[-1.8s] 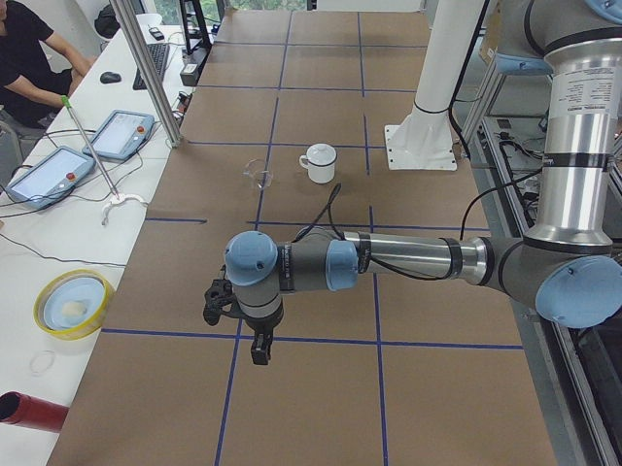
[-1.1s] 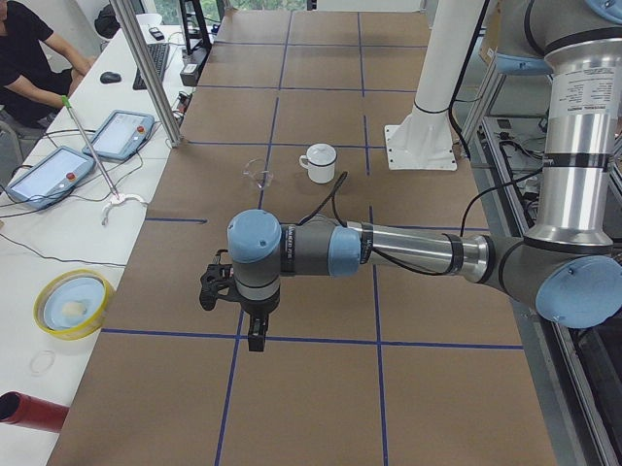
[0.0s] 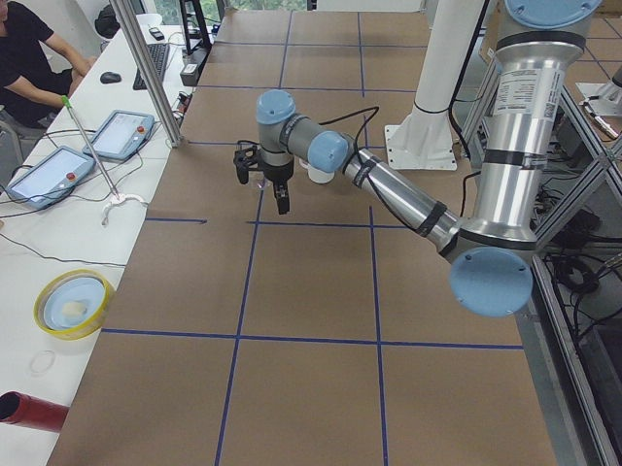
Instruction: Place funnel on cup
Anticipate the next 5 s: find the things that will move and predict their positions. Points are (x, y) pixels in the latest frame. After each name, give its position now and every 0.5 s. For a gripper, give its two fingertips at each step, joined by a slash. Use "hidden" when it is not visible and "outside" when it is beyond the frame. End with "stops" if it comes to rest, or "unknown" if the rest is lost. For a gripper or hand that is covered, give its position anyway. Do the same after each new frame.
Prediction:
white round lid: hidden hidden (322, 153) (322, 153) (322, 153) (322, 153) (322, 153) (321, 154) (318, 158) (320, 172) (325, 193)
robot's left gripper: (282, 214)/(278, 189) (307, 164)/(300, 145) (326, 152)/(317, 136) (325, 153)/(317, 139) (324, 154)/(317, 141) (325, 155)/(319, 142) (326, 154)/(320, 144) (324, 147)/(321, 141) (316, 142)/(312, 136) (327, 174)/(323, 167) (331, 195)/(327, 189)

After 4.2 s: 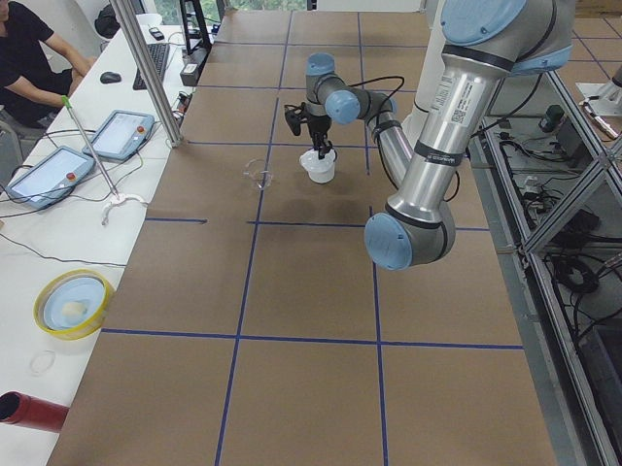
white round lid: (317, 160) (322, 181) (328, 202) (330, 202) stops
robot's left gripper: (320, 155)/(316, 149) (329, 185)/(326, 178) (331, 200)/(328, 194) (335, 200)/(331, 193) (340, 202)/(335, 193) (334, 198)/(326, 180) (297, 186)/(282, 168) (265, 171)/(245, 154) (253, 166)/(234, 150) (256, 170)/(237, 156) (257, 173)/(241, 161)

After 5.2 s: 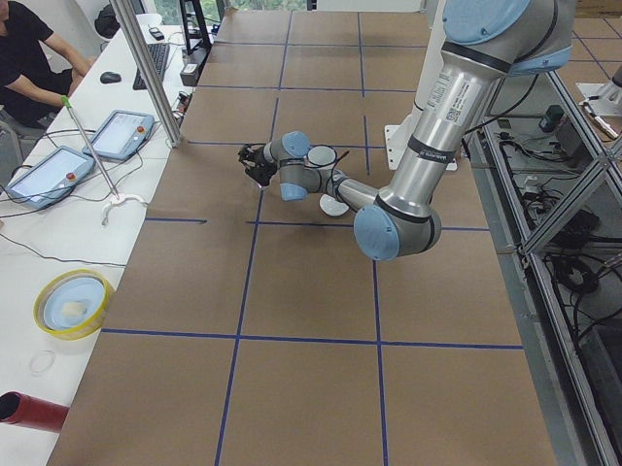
clear funnel: (259, 175) (259, 175) (261, 167) (266, 156) (282, 137) (299, 129) (314, 135) (323, 142) (325, 147) (324, 149) (322, 151)
robot's left gripper: (255, 172)/(241, 160) (253, 171)/(244, 164) (251, 168)/(248, 165) (252, 141)/(251, 140) (268, 122)/(266, 121) (289, 123)/(288, 122) (300, 131)/(299, 131) (314, 139)/(313, 138) (316, 143)/(316, 143) stops

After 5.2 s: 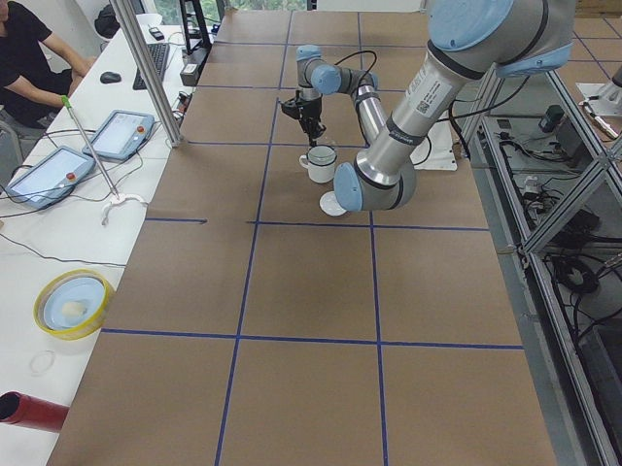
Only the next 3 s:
robot's left gripper: (314, 148)/(313, 147) (316, 150)/(311, 146) (311, 147)/(299, 136) (291, 165)/(285, 148) (261, 216)/(261, 193) (269, 310)/(274, 277) (285, 340)/(288, 304)

